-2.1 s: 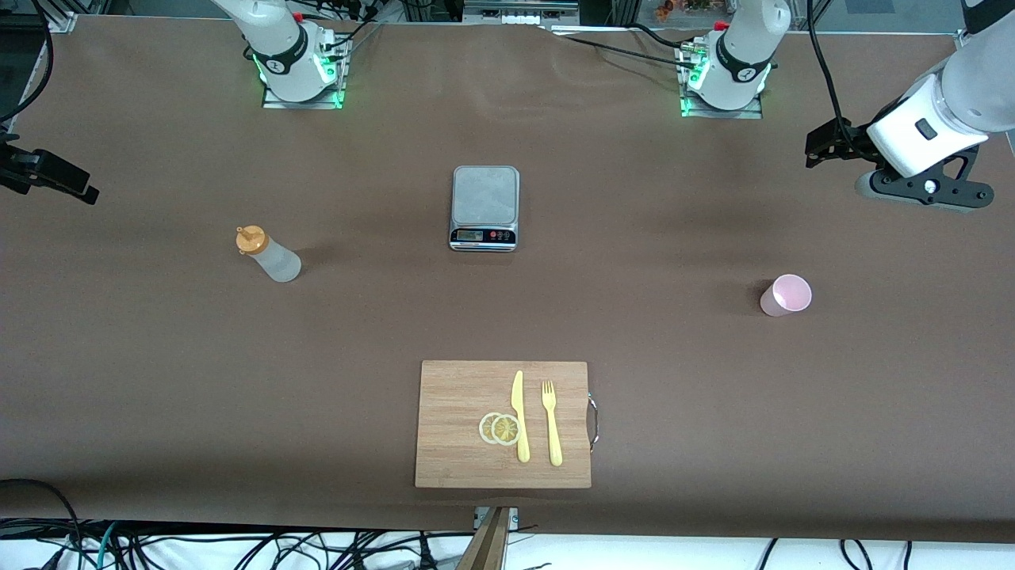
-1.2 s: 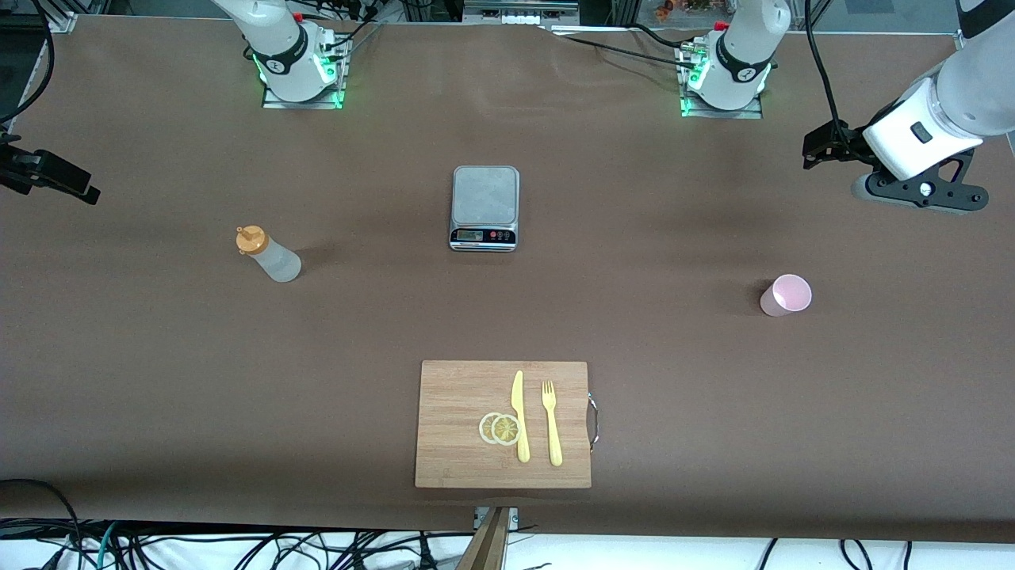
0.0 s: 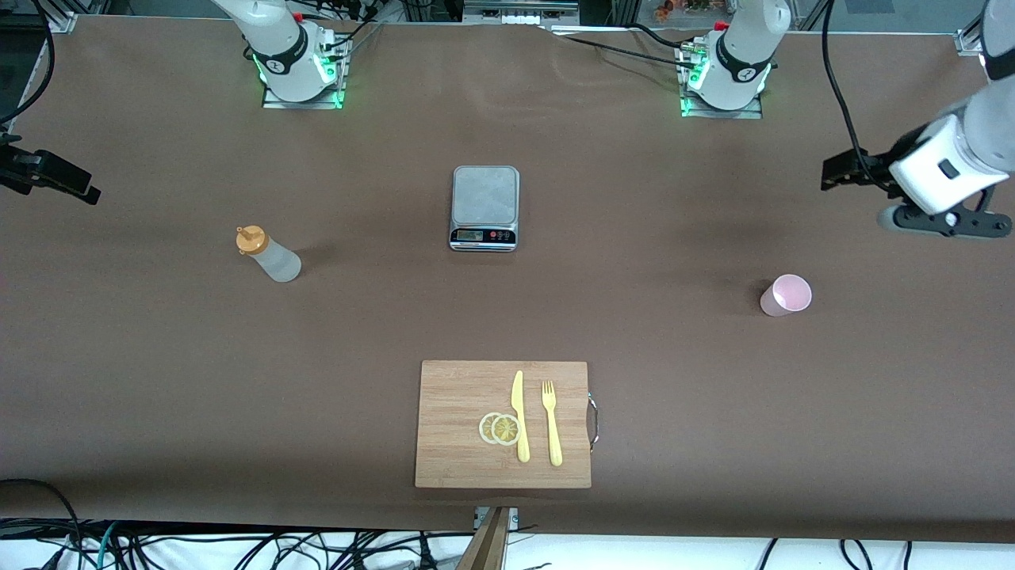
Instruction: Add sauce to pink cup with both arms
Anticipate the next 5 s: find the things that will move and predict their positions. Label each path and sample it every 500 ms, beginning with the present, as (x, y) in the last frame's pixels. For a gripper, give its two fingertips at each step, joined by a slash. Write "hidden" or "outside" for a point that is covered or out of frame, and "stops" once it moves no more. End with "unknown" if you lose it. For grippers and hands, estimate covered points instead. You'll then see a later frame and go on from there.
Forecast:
pink cup: (785, 296) (785, 296) (785, 296) (785, 296) (785, 296) (784, 295) (782, 293) (771, 295) (672, 268) (541, 199) (504, 183)
robot's left gripper: (825, 183)/(886, 189) (831, 239)/(887, 242) (824, 285)/(874, 290) (800, 288)/(844, 292) (789, 288)/(830, 292) (788, 288)/(819, 291) (801, 290)/(802, 291) (798, 296)/(799, 296) (689, 267)/(690, 267) (560, 195)/(561, 195) (514, 181)/(516, 181)

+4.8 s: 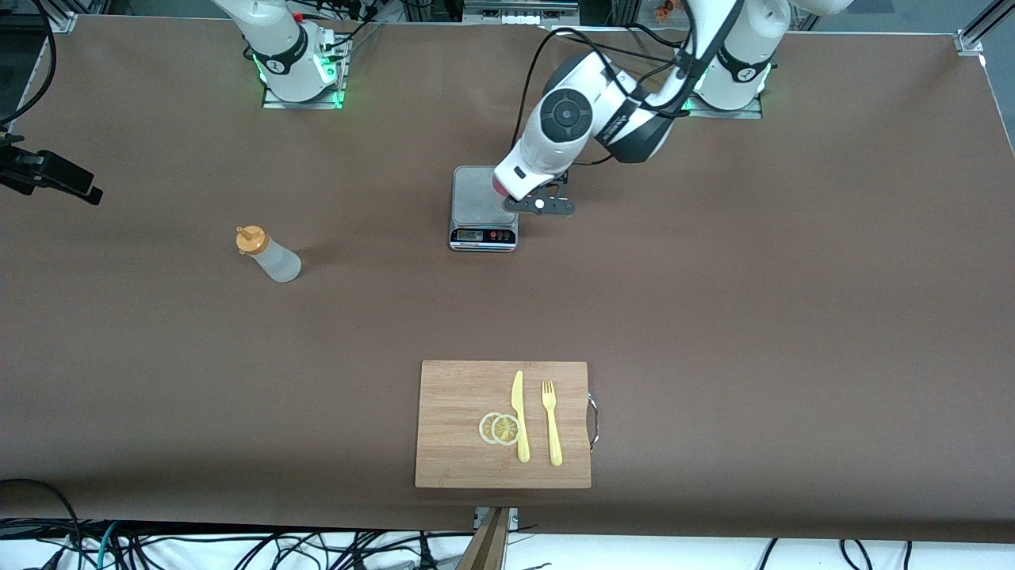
pink cup: (509, 184) (491, 181) stops
robot's left gripper: (525, 183)/(526, 183) (505, 178)/(506, 178) (492, 182)/(510, 183) (502, 190)/(548, 190) (644, 210)/(695, 208) (784, 193)/(839, 194) (812, 174)/(871, 175) (819, 163)/(881, 163) (811, 162)/(875, 163) stops
robot's right gripper: (34, 189)/(96, 198) (34, 189)/(96, 198) (35, 189)/(96, 198) (36, 189)/(98, 198) (70, 208)/(130, 203) (128, 245)/(156, 209) (196, 263)/(196, 217) (245, 278)/(244, 237) (272, 278)/(269, 237) (295, 274)/(287, 235) (299, 265)/(295, 246)

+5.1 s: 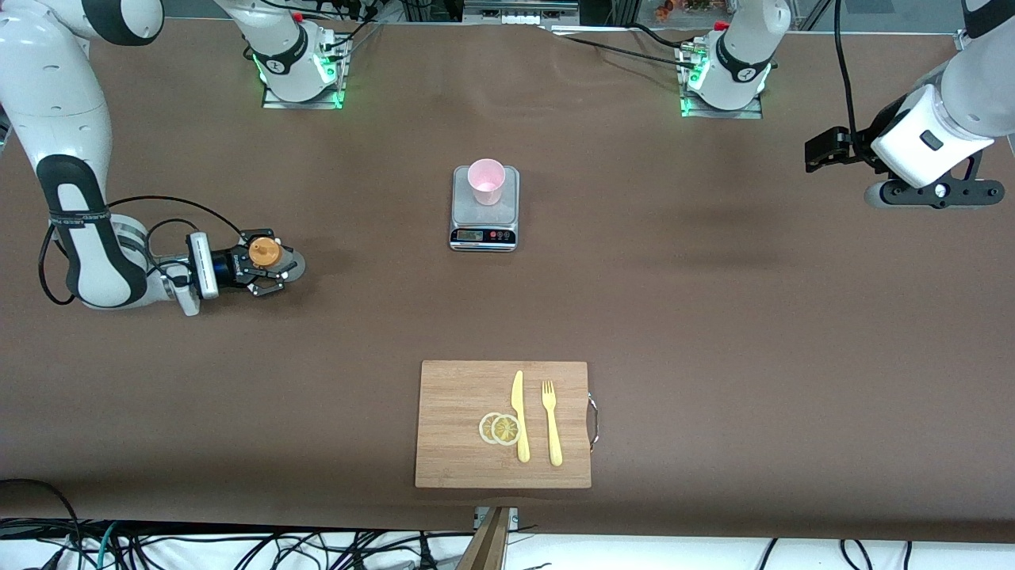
sauce bottle with orange cap: (278, 260) (285, 257) (322, 241) (368, 218) (405, 199) (417, 187) (418, 181) (419, 179) (420, 178) (420, 176) (411, 197)
robot's right gripper: (300, 263)/(297, 248) (300, 259)/(297, 245) (336, 243)/(334, 229) (375, 224)/(374, 211) (401, 206)/(401, 192) (407, 196)/(407, 183) (406, 192)/(406, 179) (409, 185)/(408, 172) (409, 184)/(409, 171) (409, 185)/(409, 172) (410, 205)/(409, 191)

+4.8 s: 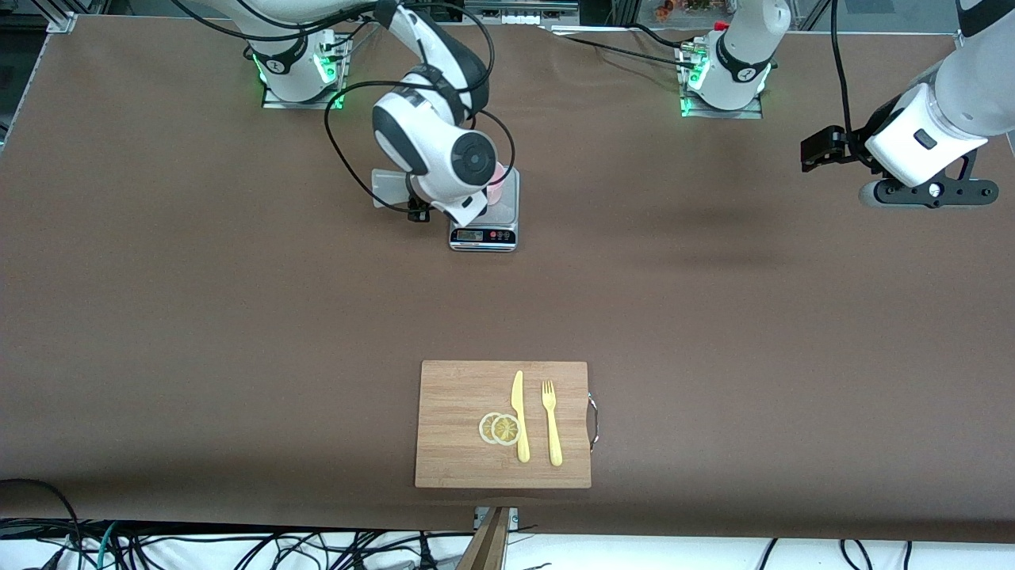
sauce bottle with orange cap: (419, 188) (394, 216) (311, 257) (298, 260) stops
robot's right gripper: (407, 198)/(407, 185) (392, 231)/(391, 217) (331, 266)/(329, 251) (318, 264)/(316, 251) (316, 265)/(314, 253) (295, 272)/(288, 234) (238, 269)/(230, 227) (186, 269)/(195, 222) (158, 255)/(195, 221) (122, 232)/(176, 226) (62, 196)/(124, 204)

